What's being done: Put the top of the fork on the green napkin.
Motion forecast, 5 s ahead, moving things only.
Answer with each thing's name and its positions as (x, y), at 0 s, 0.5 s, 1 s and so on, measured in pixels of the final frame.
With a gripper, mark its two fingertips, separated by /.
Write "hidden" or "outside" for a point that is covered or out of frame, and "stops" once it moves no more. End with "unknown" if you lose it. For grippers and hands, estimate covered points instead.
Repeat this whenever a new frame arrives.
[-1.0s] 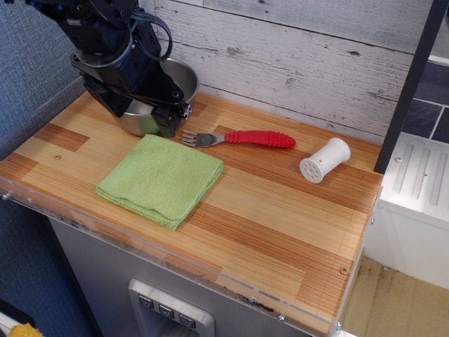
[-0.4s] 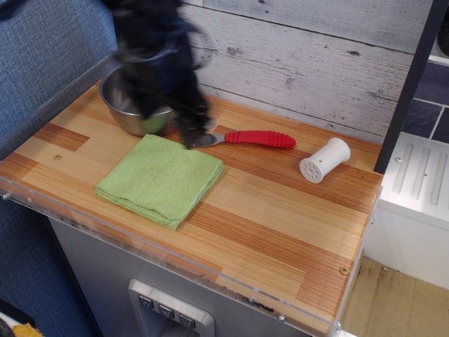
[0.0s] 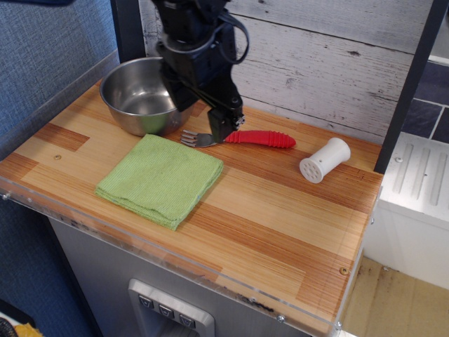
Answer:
fork with red handle: (239, 138) (239, 138) (239, 138) (239, 138) (239, 138) (239, 139) (239, 139) (243, 134) (248, 117) (245, 112) (239, 100)
black robot gripper: (219, 140)/(181, 110) (224, 137)/(208, 106) (225, 136)/(227, 104) (230, 147)/(234, 114) (234, 161)/(241, 127) (240, 155)/(244, 134) (243, 152)/(246, 138) (247, 146)/(249, 133) (252, 131)/(255, 118) (249, 126)/(252, 114) (245, 115)/(248, 103)

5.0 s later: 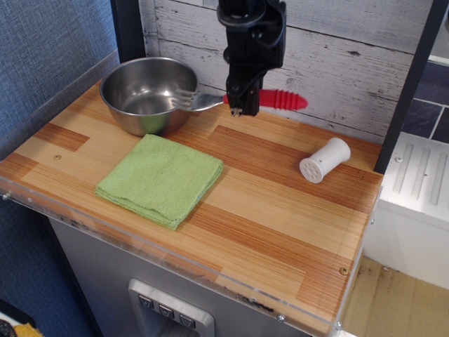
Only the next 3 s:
fork with red handle: (239, 100) (225, 125) (209, 163) (210, 192) (212, 206) stops
black robot gripper: (245, 115)/(248, 103) (230, 142)/(234, 130) (211, 180)/(217, 167) (211, 209)/(219, 195) (213, 224)/(221, 210) (208, 226)/(232, 197) (214, 204)/(243, 172)

